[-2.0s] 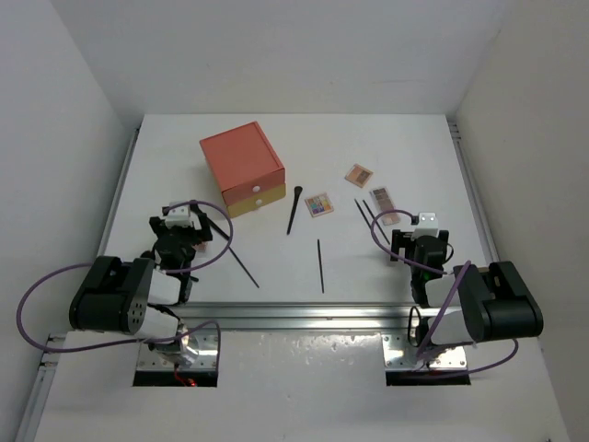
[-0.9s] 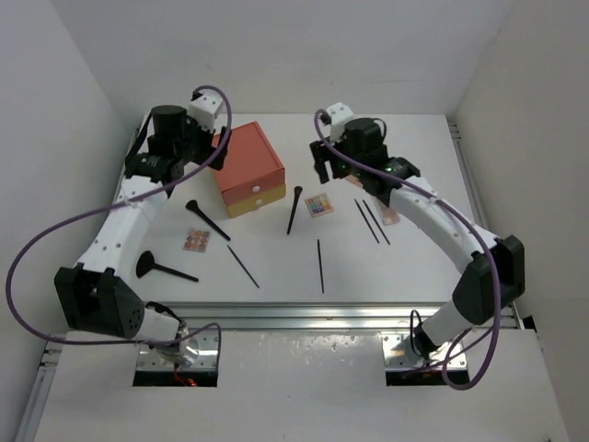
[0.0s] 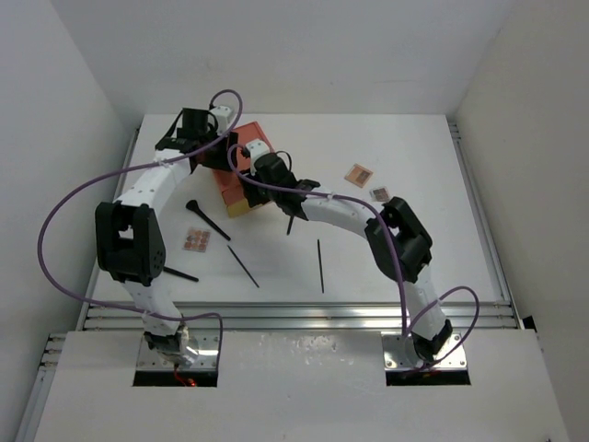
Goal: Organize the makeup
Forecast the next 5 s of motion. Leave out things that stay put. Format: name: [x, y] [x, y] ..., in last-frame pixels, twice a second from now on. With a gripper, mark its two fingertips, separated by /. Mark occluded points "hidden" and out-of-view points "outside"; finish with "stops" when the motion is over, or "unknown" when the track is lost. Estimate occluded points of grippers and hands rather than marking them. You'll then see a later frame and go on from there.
coral drawer with white knob: [243, 165] [242, 163] [241, 162] [255, 185] [259, 193] stops
robot's left gripper: [220, 160]/[237, 164] [223, 160]/[238, 164] [224, 159]/[239, 164] [225, 159]/[240, 163] [222, 156]/[240, 160] [213, 129]/[241, 135] [118, 154]/[147, 142] [145, 257]/[162, 239] [150, 274]/[164, 256] [156, 274]/[162, 266] [155, 271]/[157, 268]
robot's right gripper: [246, 192]/[261, 184] [249, 188]/[260, 182] [253, 184]/[257, 182] [269, 209]/[273, 206] [267, 224]/[284, 211] [276, 230]/[301, 208] [307, 241]/[334, 219] [306, 251]/[331, 229] [306, 255]/[330, 232] [303, 247]/[327, 222] [304, 245]/[328, 220]

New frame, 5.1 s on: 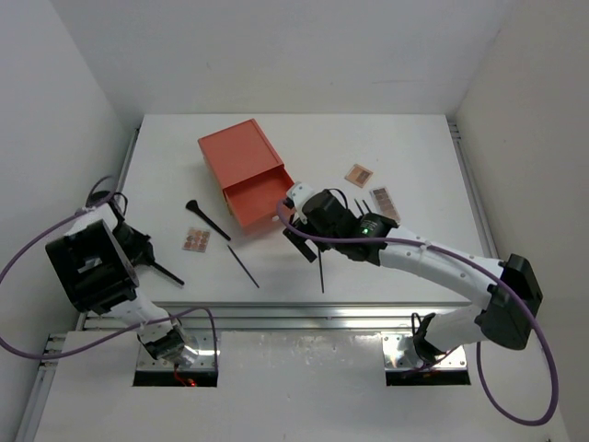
black fan brush: [156, 265] [183, 181] [257, 174] [262, 194] [272, 198] stops
large black powder brush: [208, 220] [208, 220] [208, 220] [208, 220] [208, 220] [208, 220] [208, 220] [208, 220] [201, 220] [193, 192] [214, 163]
robot's left gripper: [150, 263]/[152, 260] [203, 141]/[207, 141] [265, 159]/[268, 162] [266, 182]/[269, 184] [257, 170]/[274, 180] [162, 154]/[177, 147] [189, 219]/[205, 209] [195, 226]/[210, 217] [193, 218]/[196, 216] [187, 200]/[190, 198] [224, 108]/[229, 109]
robot's right gripper: [304, 244]/[328, 219] [321, 248]/[346, 222] [333, 251]/[360, 227] [337, 253]/[364, 230] [335, 246]/[363, 226] [333, 248]/[362, 229] [333, 250]/[363, 232] [335, 253]/[364, 235] stops

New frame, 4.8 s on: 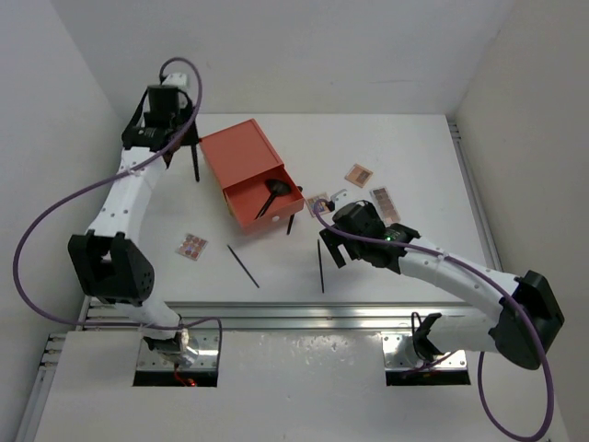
large black powder brush: [193, 151] [248, 183] [260, 197] stops
thin black brush: [243, 266] [243, 266] [243, 266] [243, 266] [243, 266] [243, 266] [241, 268] [244, 269] [241, 217] [256, 194] [260, 200]
robot's left gripper: [191, 133]/[195, 133] [272, 157]/[276, 160] [265, 183]/[270, 187] [259, 174]/[272, 182] [214, 129]/[229, 132] [219, 143]/[233, 146] [220, 147]/[234, 149] [220, 149]/[234, 151] stops
robot's right gripper: [339, 252]/[369, 234] [339, 253]/[368, 235] [341, 257]/[371, 240] [340, 261]/[368, 244] [296, 268]/[313, 250] [235, 271]/[247, 256] [241, 270]/[246, 264] [245, 273]/[246, 272] [252, 220]/[253, 219] [267, 193]/[267, 193] [262, 196]/[267, 179]

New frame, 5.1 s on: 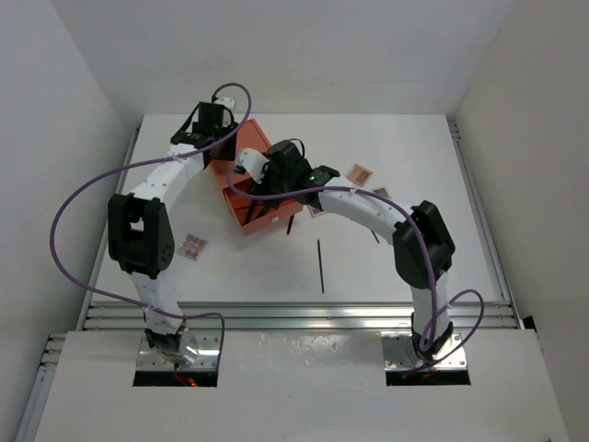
thin black brush: [320, 266] [320, 266] [320, 266] [323, 257] [286, 177] [269, 191] [269, 197] stops
robot's right gripper: [263, 196]/[271, 177] [303, 238]/[323, 227] [314, 260]/[327, 255] [330, 262]/[331, 262] [292, 173]/[293, 172] [263, 193]/[263, 192] [265, 185]/[275, 166] [356, 214]/[369, 209] [362, 225]/[374, 223] [364, 227]/[371, 225] [365, 227]/[366, 227]

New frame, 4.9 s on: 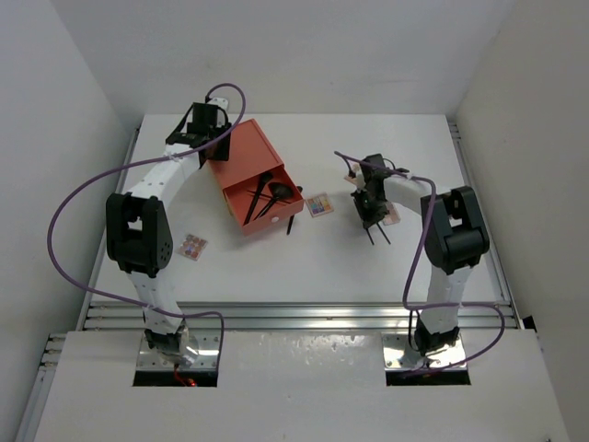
thin black brush: [364, 221] [340, 181] [267, 182] [259, 203] [260, 211] stops
thin black brush: [376, 222] [376, 222] [376, 222] [376, 222] [376, 222] [376, 222] [376, 222] [367, 219] [336, 181] [287, 187] [260, 206]
robot's right gripper: [366, 227]/[367, 226] [344, 178]/[345, 178] [273, 176]/[274, 175] [270, 196]/[274, 174] [338, 189]/[355, 180] [376, 233]/[392, 230] [377, 230]/[387, 229] [371, 225]/[372, 225] [350, 179]/[350, 178] [268, 182]/[268, 181] [265, 199]/[268, 181]

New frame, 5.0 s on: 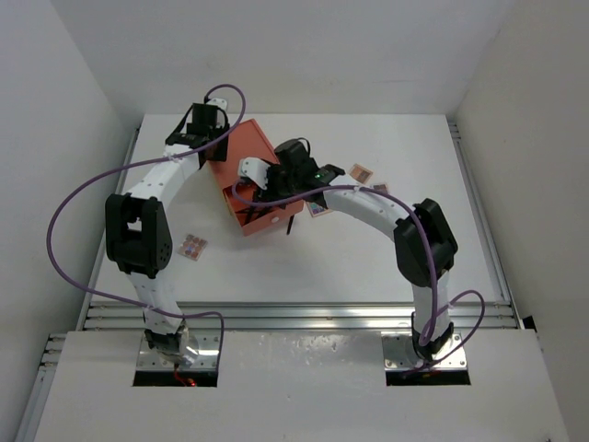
medium black blush brush: [294, 210] [294, 210] [294, 210] [294, 210] [294, 210] [296, 212] [317, 235] [332, 251] [332, 256] [291, 153] [270, 189]
robot's right gripper: [265, 199]/[268, 181] [304, 181]/[328, 175] [299, 222]/[320, 220] [285, 220]/[303, 219] [287, 224]/[303, 224] [297, 224]/[300, 224] [321, 249]/[323, 248] [330, 265]/[341, 261] [332, 257]/[333, 257] [298, 160]/[299, 158] [267, 196]/[267, 192]

